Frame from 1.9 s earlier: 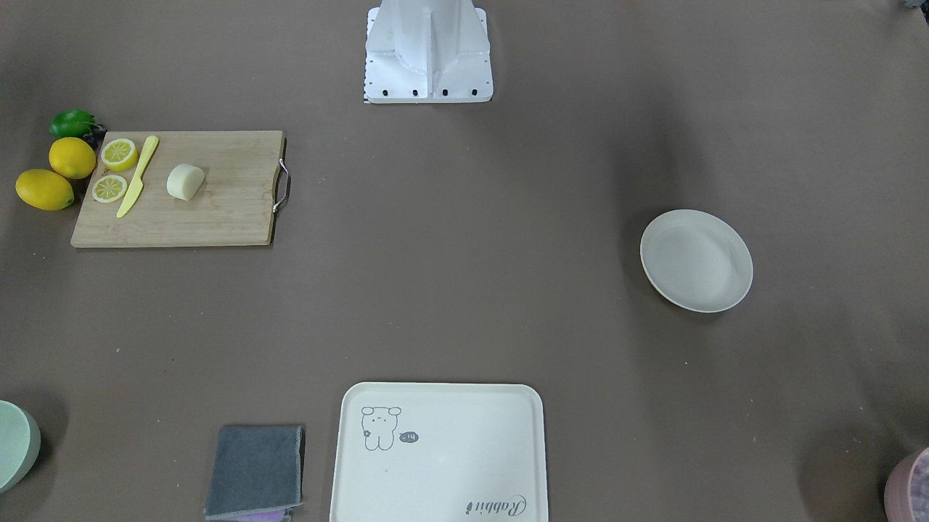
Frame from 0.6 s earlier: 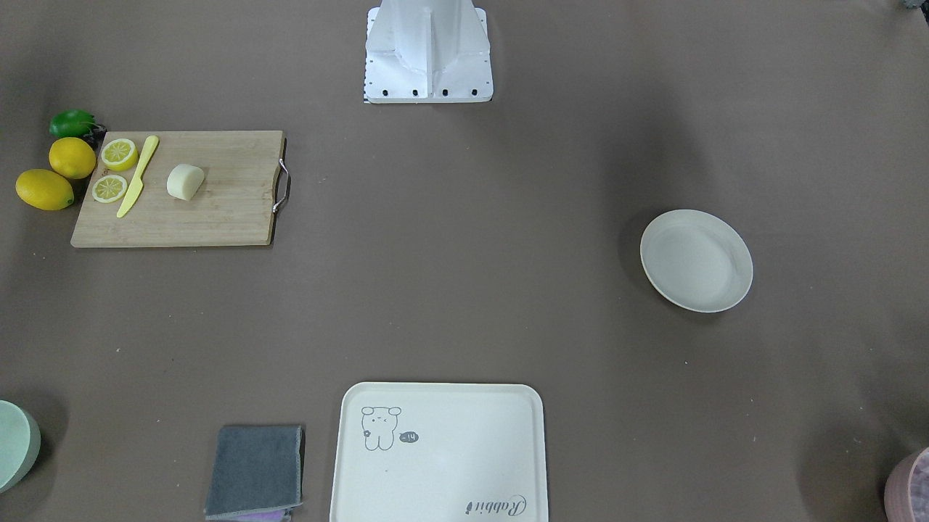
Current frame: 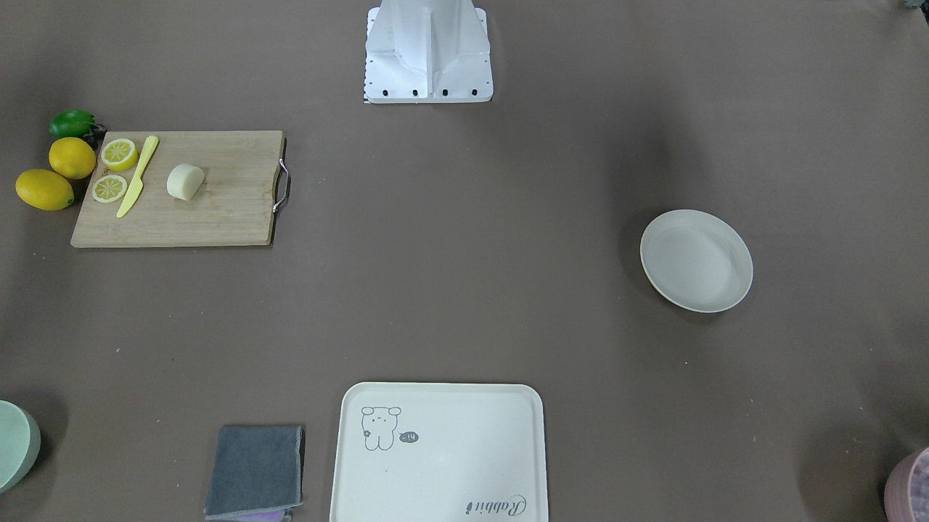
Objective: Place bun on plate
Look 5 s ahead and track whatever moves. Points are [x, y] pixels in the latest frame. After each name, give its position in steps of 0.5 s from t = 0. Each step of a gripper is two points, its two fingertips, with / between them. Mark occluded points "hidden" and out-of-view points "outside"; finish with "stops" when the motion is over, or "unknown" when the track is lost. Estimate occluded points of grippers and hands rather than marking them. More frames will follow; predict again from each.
round white plate: [697, 261] [697, 261] [697, 261] [697, 261] [694, 260] [685, 257] [640, 260] [561, 252] [479, 238] [471, 235] [462, 231]
robot's left gripper: outside outside [867, 226]/[817, 211] [809, 239]/[764, 225] [768, 259]/[730, 247] [746, 259]/[728, 254] [701, 266]/[699, 266] [606, 253]/[604, 253] [534, 242]/[532, 241] [516, 233]/[515, 233] [516, 233]/[514, 233]
robot's right gripper: outside outside outside [47, 209]/outside [95, 217]/[43, 218] [118, 209]/[68, 209] [140, 206]/[92, 205] [169, 193]/[121, 189] [192, 184]/[144, 180] [194, 179]/[149, 176] [209, 186]/[164, 184]

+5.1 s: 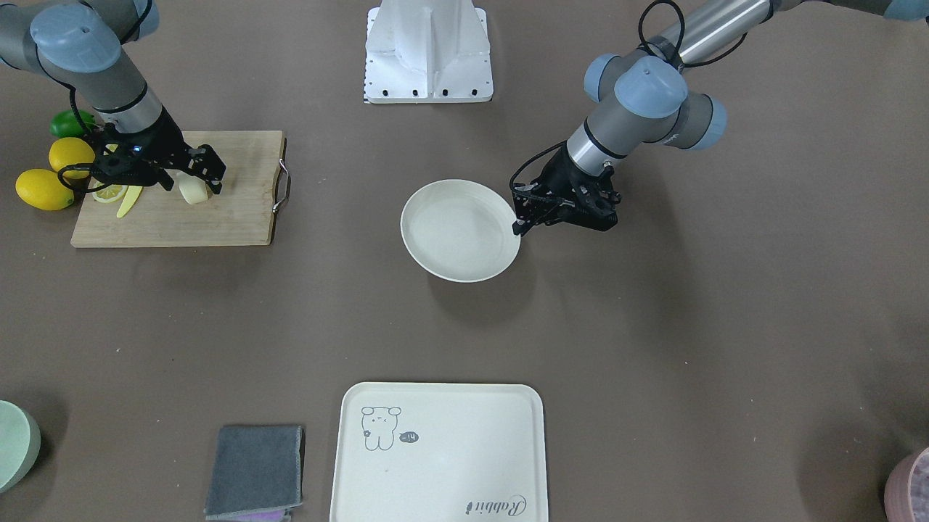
round white plate: [460, 231] [461, 244] [460, 251] stops
pale steamed bun: [193, 186] [193, 187] [191, 183] [202, 180] [232, 183] [272, 188] [364, 204] [440, 227] [438, 249] [437, 262] [437, 262]
robot's left gripper: [516, 233]/[514, 233] [514, 233]/[511, 232] [536, 235]/[499, 227] [630, 268]/[582, 258] [831, 298]/[771, 285] outside outside outside outside outside outside
robot's right gripper: [215, 191]/[171, 188] [214, 199]/[167, 201] [206, 195]/[175, 198] [195, 187]/[189, 188] [213, 192]/[208, 192] [271, 201]/[267, 201] [365, 215]/[361, 215] [445, 237]/[438, 236] [468, 251]/[445, 246] [482, 248]/[431, 239] [403, 277]/[347, 270]

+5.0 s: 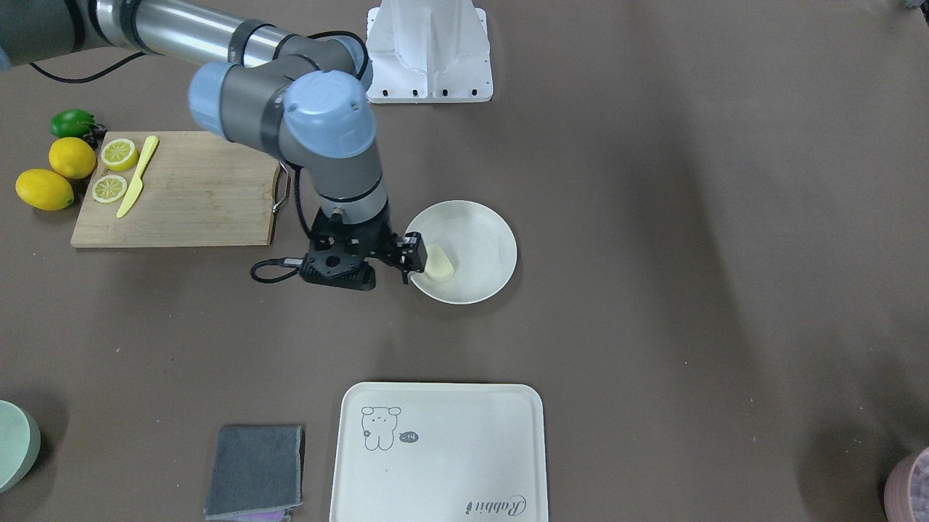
robot's right gripper: [403, 277]/[347, 270] [275, 288]/[213, 285] [85, 258]/[13, 258] outside outside outside outside outside outside outside outside

